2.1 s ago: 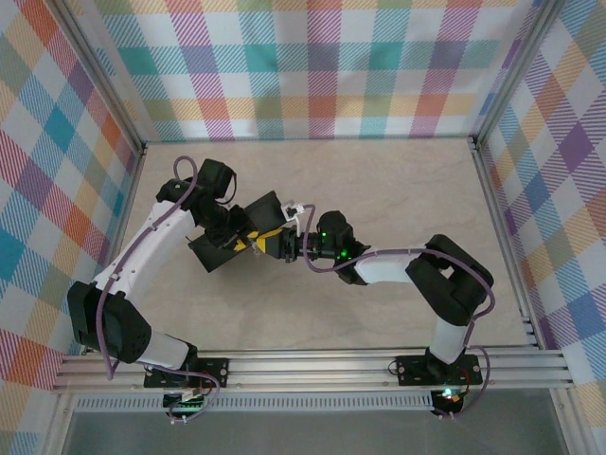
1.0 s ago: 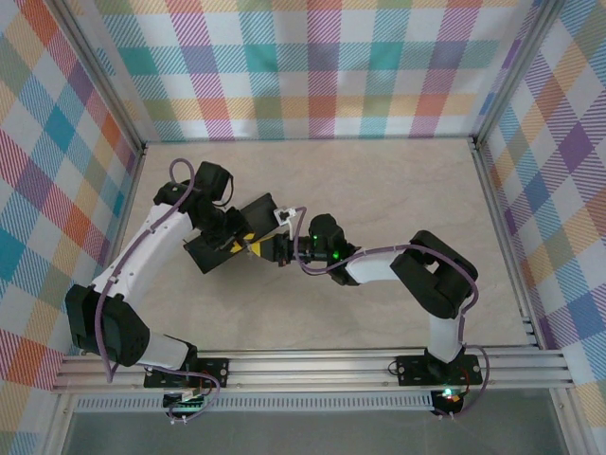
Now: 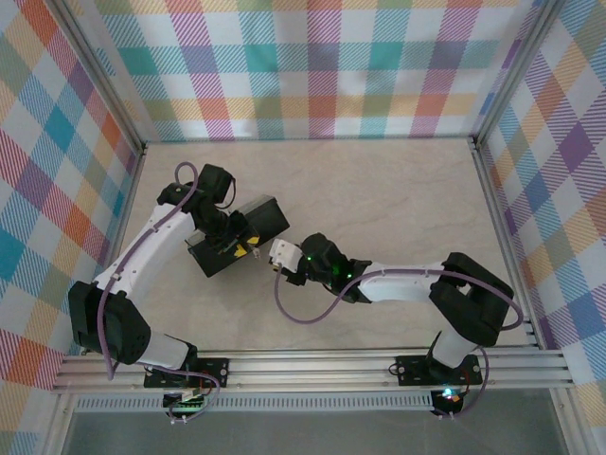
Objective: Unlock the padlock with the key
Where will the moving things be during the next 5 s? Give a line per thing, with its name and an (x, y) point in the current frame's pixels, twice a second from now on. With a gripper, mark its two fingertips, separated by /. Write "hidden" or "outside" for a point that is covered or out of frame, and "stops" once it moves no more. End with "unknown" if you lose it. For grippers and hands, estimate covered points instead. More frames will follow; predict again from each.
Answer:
robot's right gripper: (275, 260)/(279, 251) (260, 251)/(264, 241) (258, 255)/(261, 246) (256, 261)/(258, 252) (255, 260)/(258, 251) (252, 256)/(253, 251) (251, 256)/(253, 253) (253, 263)/(259, 252) (261, 260)/(265, 251) (255, 257)/(258, 251) (253, 257)/(257, 248)

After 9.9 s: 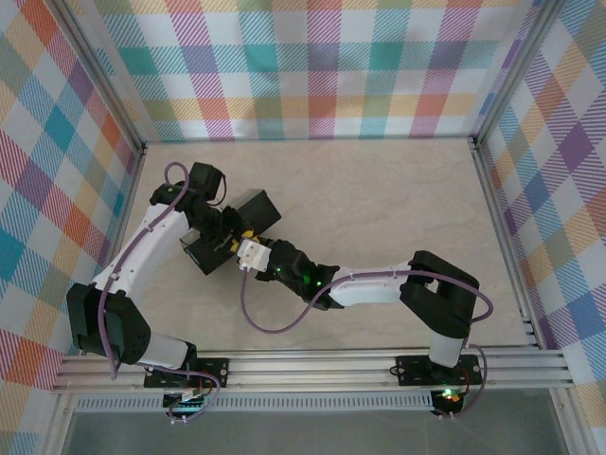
black metal box: (230, 230) (232, 230) (234, 229) (238, 227) (242, 225) (241, 226) (238, 233) stops
small padlock: (240, 239) (243, 240) (246, 241) (249, 239) (252, 235) (250, 236) (246, 242) stops
silver keys on ring: (248, 246) (252, 247) (255, 248) (258, 245) (260, 241) (259, 242) (257, 249) stops
robot's left gripper: (243, 243)/(249, 237) (245, 247)/(252, 240) (250, 246)/(256, 239) (252, 240)/(259, 234) (254, 238)/(261, 232) (254, 237)/(260, 231) (248, 245)/(254, 239) (247, 246)/(253, 239) (247, 244)/(253, 238) stops
robot's right gripper: (251, 246)/(253, 242) (253, 250)/(255, 246) (257, 248)/(259, 245) (260, 241)/(262, 240) (263, 240)/(264, 239) (262, 239)/(265, 238) (269, 223)/(276, 218) (261, 248)/(267, 242) (257, 251)/(262, 248) (256, 247)/(257, 246) (253, 244)/(254, 244)

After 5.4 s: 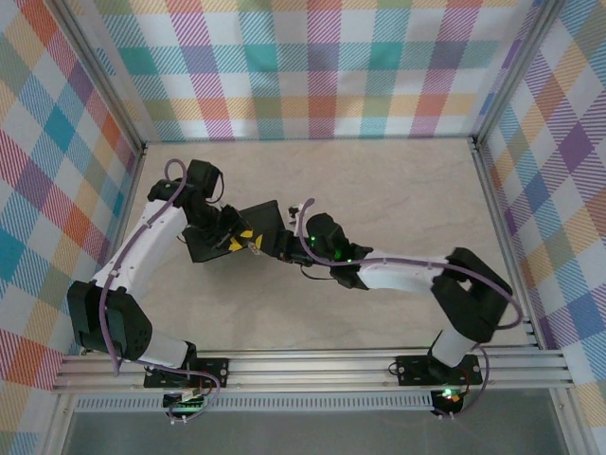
robot's right gripper: (258, 241)/(263, 243) (277, 248)/(281, 242) (263, 250)/(264, 241) (257, 248)/(257, 239) (253, 251)/(253, 244) (254, 249)/(254, 241) (250, 245)/(250, 237) (253, 241)/(253, 232) (259, 237)/(260, 229) (254, 240)/(255, 236) (253, 239)/(253, 235)

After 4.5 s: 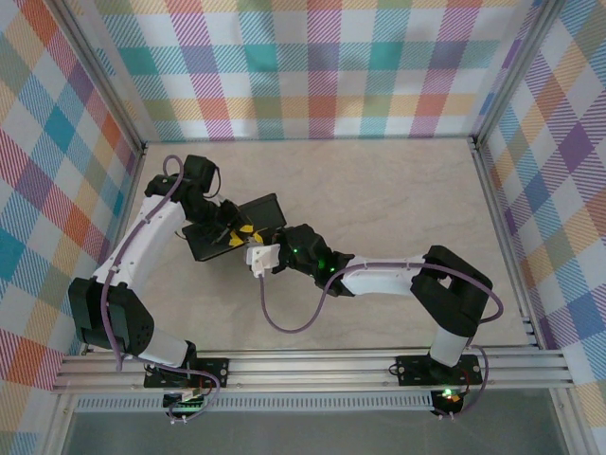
small padlock: (241, 234) (240, 233) (239, 234) (238, 234) (237, 235) (236, 233) (237, 229) (240, 224) (240, 224) (231, 223) (230, 219)
silver keys on ring: (251, 242) (250, 241) (248, 242) (246, 243) (245, 245) (243, 242) (244, 236) (249, 231) (250, 232) (242, 233) (244, 235)
robot's left gripper: (244, 238)/(250, 232) (243, 237)/(249, 231) (242, 237)/(248, 231) (242, 238)/(248, 231) (241, 239)/(247, 232) (241, 239)/(247, 232) (240, 233)/(245, 226) (243, 228)/(247, 221) (244, 227)/(248, 220) (233, 230)/(240, 218) (219, 218)/(229, 203)
robot's right gripper: (254, 240)/(255, 236) (253, 239)/(253, 235) (252, 239)/(252, 236) (250, 241)/(251, 236) (249, 241)/(249, 239) (249, 241)/(249, 239) (248, 235)/(249, 234) (251, 231)/(252, 230) (258, 229)/(259, 228) (269, 212)/(270, 212) (259, 220)/(270, 213)

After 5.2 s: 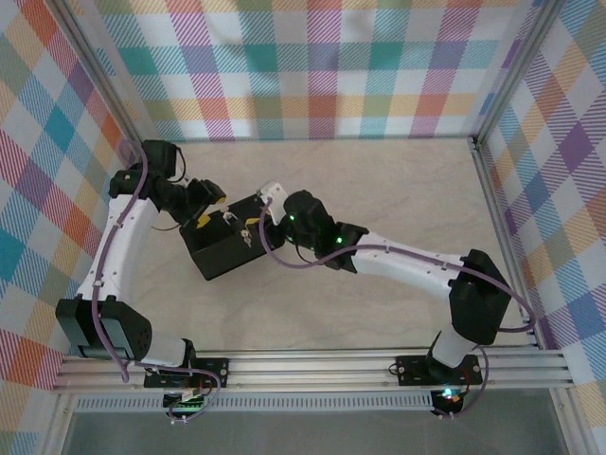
black metal box: (232, 236) (232, 234) (232, 234) (233, 235) (239, 233) (251, 230) (263, 226) (276, 222) (282, 220) (285, 222) (286, 216)
small padlock: (230, 218) (228, 215) (228, 215) (228, 216) (235, 214) (246, 210) (259, 205) (272, 200) (280, 197) (285, 199) (285, 195)
silver keys on ring: (245, 236) (238, 234) (240, 233) (245, 232) (253, 230) (263, 225) (275, 218) (286, 212) (295, 211) stops
robot's left gripper: (208, 217)/(221, 201) (192, 222)/(207, 206) (194, 224)/(209, 208) (195, 227)/(210, 211) (195, 229)/(209, 213) (179, 215)/(196, 201) (200, 210)/(218, 199) (246, 216)/(262, 213) (237, 192)/(258, 188) (248, 192)/(267, 189) (261, 202)/(278, 198)
robot's right gripper: (249, 223)/(263, 210) (233, 234)/(246, 220) (231, 231)/(243, 217) (235, 223)/(240, 218) (245, 219)/(250, 217) (251, 213)/(256, 213) (258, 207)/(262, 208) (277, 200)/(281, 202) (286, 199)/(291, 201) (289, 200)/(294, 202) (295, 195)/(300, 197)

